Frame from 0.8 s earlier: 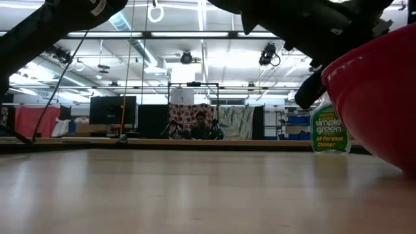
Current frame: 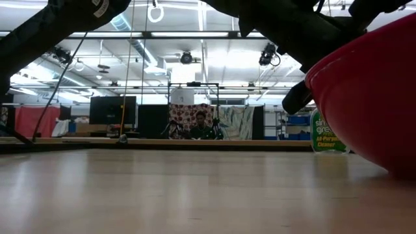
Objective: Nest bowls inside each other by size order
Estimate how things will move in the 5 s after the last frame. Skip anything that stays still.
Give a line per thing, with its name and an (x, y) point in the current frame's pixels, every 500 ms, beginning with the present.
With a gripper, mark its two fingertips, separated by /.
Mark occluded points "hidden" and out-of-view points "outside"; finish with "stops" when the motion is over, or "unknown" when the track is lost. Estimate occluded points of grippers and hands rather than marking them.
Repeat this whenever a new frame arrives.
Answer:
large red bowl: (407, 98) (405, 97) (403, 97) (393, 96) stops
robot's left gripper: (396, 104)/(398, 102) (395, 106)/(398, 103) (383, 97)/(403, 80) (335, 65)/(348, 49) (324, 49)/(332, 41) (336, 37)/(342, 32) (310, 36)/(311, 34) outside (238, 20)/(238, 19) (178, 34)/(178, 33) (139, 71)/(139, 71)
robot's right gripper: outside outside outside outside outside outside outside outside outside (357, 4)/(353, 19) (354, 33)/(352, 43)

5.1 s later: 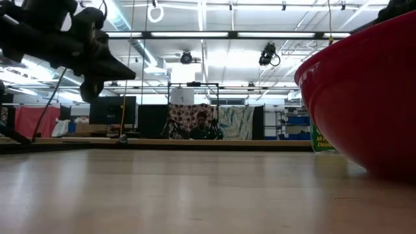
robot's left gripper: (135, 75)/(135, 75) (127, 72)/(127, 72) (121, 79)/(121, 79) (116, 99)/(116, 99) stops
robot's right gripper: (353, 38)/(351, 48) (336, 44)/(334, 53) (325, 40)/(323, 47) (319, 58)/(319, 64) (318, 83)/(318, 87) stops

